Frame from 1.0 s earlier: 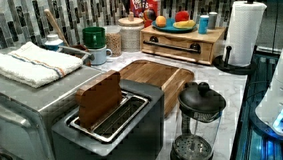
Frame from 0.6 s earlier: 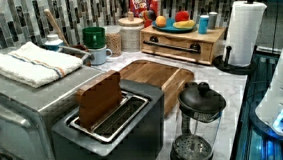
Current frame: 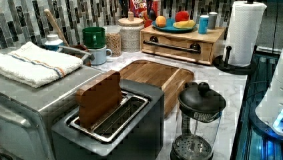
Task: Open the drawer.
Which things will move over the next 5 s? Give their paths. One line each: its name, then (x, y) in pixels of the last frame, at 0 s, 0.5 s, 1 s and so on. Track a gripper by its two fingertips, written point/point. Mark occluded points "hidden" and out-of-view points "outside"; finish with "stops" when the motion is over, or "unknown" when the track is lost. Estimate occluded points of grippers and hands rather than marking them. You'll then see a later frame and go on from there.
black robot gripper: (126, 16)/(148, 12) (136, 27)/(153, 20) (148, 36)/(158, 28) (152, 37)/(161, 29) (156, 39)/(164, 30) (159, 42)/(167, 33) (161, 51)/(168, 42) (164, 61)/(171, 52) (164, 61)/(173, 52) (157, 61)/(169, 53) (151, 61)/(164, 54)

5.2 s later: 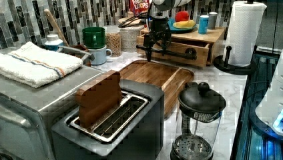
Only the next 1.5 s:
wooden drawer with black handle: (177, 47) (170, 53) (169, 55) (167, 56)
black robot gripper: (149, 61)/(163, 55) (137, 69)/(152, 61) (135, 71)/(150, 62) (134, 72)/(149, 63)

